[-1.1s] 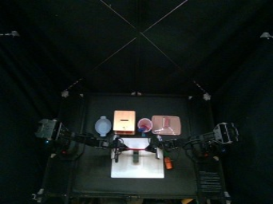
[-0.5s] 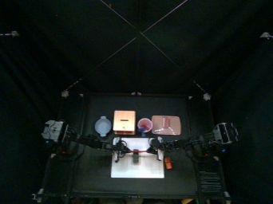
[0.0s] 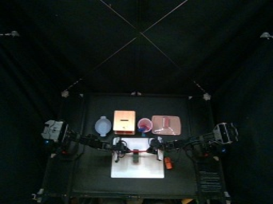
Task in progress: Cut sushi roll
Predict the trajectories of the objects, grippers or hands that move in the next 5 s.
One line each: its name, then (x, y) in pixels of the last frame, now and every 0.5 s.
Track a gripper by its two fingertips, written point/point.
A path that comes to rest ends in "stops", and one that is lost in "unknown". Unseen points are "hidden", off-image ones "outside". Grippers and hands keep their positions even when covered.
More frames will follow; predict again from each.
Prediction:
red cutting blade: (137, 152) (137, 152) (138, 152) (138, 149) (139, 154) (138, 155) (138, 155) (138, 156) (139, 157) stops
robot's left gripper: (130, 152)/(130, 156) (130, 152)/(129, 155) (130, 152)/(129, 156) (130, 150)/(129, 154) (130, 155)/(129, 159) (129, 156)/(129, 159) (129, 156)/(129, 160) (130, 157)/(129, 161) (130, 158)/(129, 162) (129, 159)/(128, 162) (129, 161)/(127, 164)
robot's right gripper: (147, 154)/(147, 152) (147, 154)/(147, 152) (147, 154)/(147, 153) (148, 153)/(148, 151) (150, 156)/(150, 155) (150, 157)/(150, 156) (149, 158)/(149, 156) (150, 158)/(149, 157) (150, 159)/(150, 158) (151, 159)/(151, 158) (150, 163)/(150, 161)

